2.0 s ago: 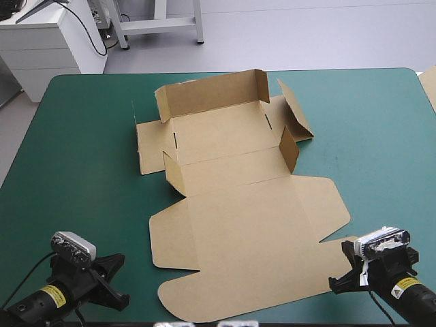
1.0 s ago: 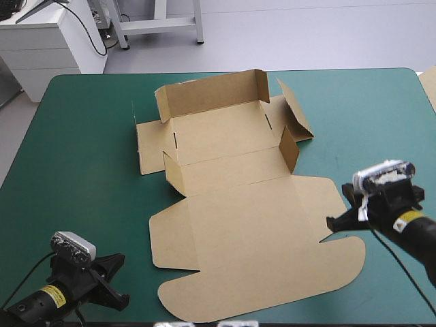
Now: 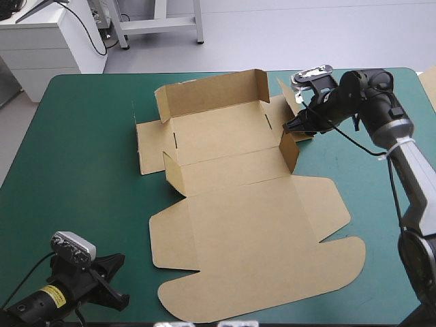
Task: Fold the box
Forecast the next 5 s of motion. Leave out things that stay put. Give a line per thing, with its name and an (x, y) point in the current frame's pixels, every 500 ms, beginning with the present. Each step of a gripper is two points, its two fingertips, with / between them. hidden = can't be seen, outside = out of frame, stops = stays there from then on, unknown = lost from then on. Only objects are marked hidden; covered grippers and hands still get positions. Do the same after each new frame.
brown cardboard box: (242, 200) (242, 200) (242, 200) (242, 200) (249, 194) (225, 209) (211, 218) stops
right gripper: (300, 131)/(307, 121) (284, 141)/(301, 132) (283, 147)/(299, 142) (288, 146)/(292, 145) (274, 134)/(276, 132) (237, 145)/(238, 141) (217, 153)/(218, 150) (213, 154)/(216, 147) (216, 145)/(222, 135) (222, 126)/(228, 116) (264, 107)/(271, 97)

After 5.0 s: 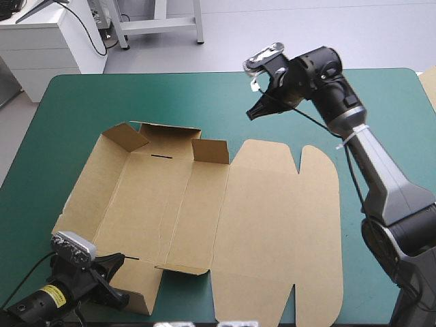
left gripper: (121, 254)/(124, 259) (121, 254)/(124, 259) (121, 254)/(124, 259) (117, 247)/(120, 252) (113, 224)/(116, 229) (119, 191)/(122, 195) (109, 174)/(109, 179) (59, 172)/(58, 177) (42, 174)/(42, 180) (54, 184)/(54, 190) (72, 203)/(69, 208)
right gripper: (266, 107)/(272, 97) (315, 133)/(321, 122) (354, 175)/(361, 162) (362, 228)/(367, 214) (360, 250)/(360, 236) (360, 253)/(359, 239) (360, 253)/(359, 239) (360, 252)/(359, 238) (359, 249)/(358, 234) (358, 246)/(358, 231) (358, 246)/(357, 230)

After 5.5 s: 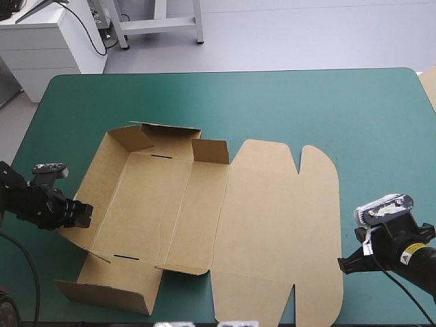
brown cardboard box: (213, 222) (213, 222) (220, 216) (239, 210) (258, 221) (245, 222) (240, 230) (239, 233) (238, 235) stops
left gripper: (89, 221)/(84, 225) (86, 222)/(83, 226) (90, 211)/(88, 215) (120, 179)/(118, 183) (166, 164)/(168, 166) (181, 136)/(183, 139) (184, 144)/(185, 148) (187, 148)/(188, 151) (190, 150)/(190, 153) stops
right gripper: (358, 245)/(357, 230) (358, 246)/(356, 231) (357, 247)/(356, 232) (350, 244)/(348, 233) (358, 234)/(357, 223) (360, 231)/(360, 221) (356, 225)/(357, 216) (349, 190)/(352, 181) (343, 151)/(346, 144) (335, 134)/(338, 127) (329, 139)/(333, 132)

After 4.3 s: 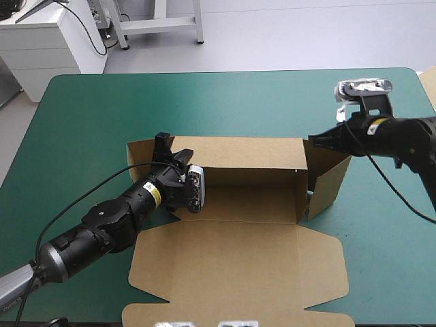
right gripper: (339, 131)/(343, 125) (330, 136)/(334, 129) (330, 142)/(333, 136) (326, 156)/(329, 151) (319, 171)/(321, 166) (311, 183)/(312, 178) (305, 193)/(306, 187) (299, 199)/(307, 189) (294, 198)/(308, 185) (293, 193)/(304, 183) (291, 188)/(301, 181)

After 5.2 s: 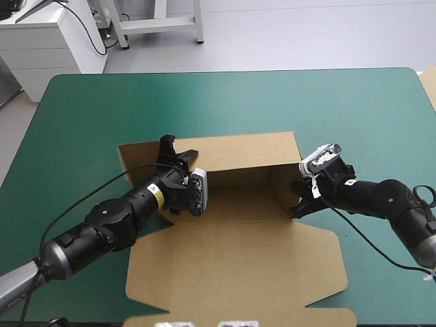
brown cardboard box: (230, 236) (233, 235) (236, 234) (238, 233) (240, 232) (240, 232) (239, 231) (245, 229) (248, 225) (248, 221) (245, 220)
left gripper: (197, 151)/(198, 159) (204, 154)/(206, 171) (211, 156)/(215, 183) (207, 146)/(211, 168) (196, 129)/(200, 135) (144, 121)/(149, 125) (102, 112)/(104, 117) (103, 112)/(105, 117) (106, 113)/(108, 117) (109, 113)/(111, 117) (110, 114)/(112, 118)
right gripper: (291, 185)/(299, 180) (292, 182)/(298, 177) (293, 178)/(297, 175) (294, 177)/(298, 173) (296, 176)/(299, 172) (296, 176)/(299, 172) (296, 174)/(299, 170) (308, 177)/(311, 175) (299, 157)/(303, 155) (291, 143)/(299, 141) (290, 130)/(305, 130)

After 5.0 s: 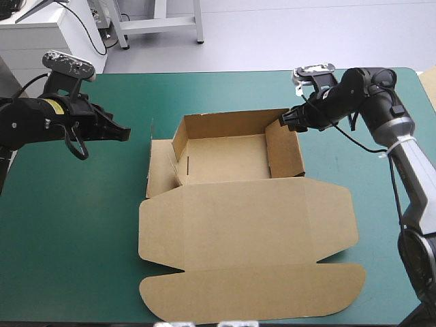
brown cardboard box: (245, 220) (245, 220) (245, 218) (250, 212) (255, 205) (264, 181) (263, 183) (256, 181) (261, 182) (259, 180) (258, 178)
left gripper: (110, 114)/(112, 118) (106, 113)/(108, 117) (106, 113)/(108, 117) (103, 112)/(105, 116) (100, 111)/(102, 115) (97, 117)/(99, 121) (137, 134)/(137, 138) (148, 122)/(148, 126) (167, 105)/(167, 109) (181, 103)/(181, 108) (186, 97)/(186, 102)
right gripper: (290, 129)/(305, 129) (290, 140)/(311, 137) (284, 150)/(300, 148) (294, 140)/(305, 138) (304, 129)/(311, 127) (334, 109)/(339, 107) (330, 108)/(335, 107) (323, 109)/(329, 107) (325, 111)/(331, 109) (318, 108)/(324, 106) (317, 107)/(322, 106)

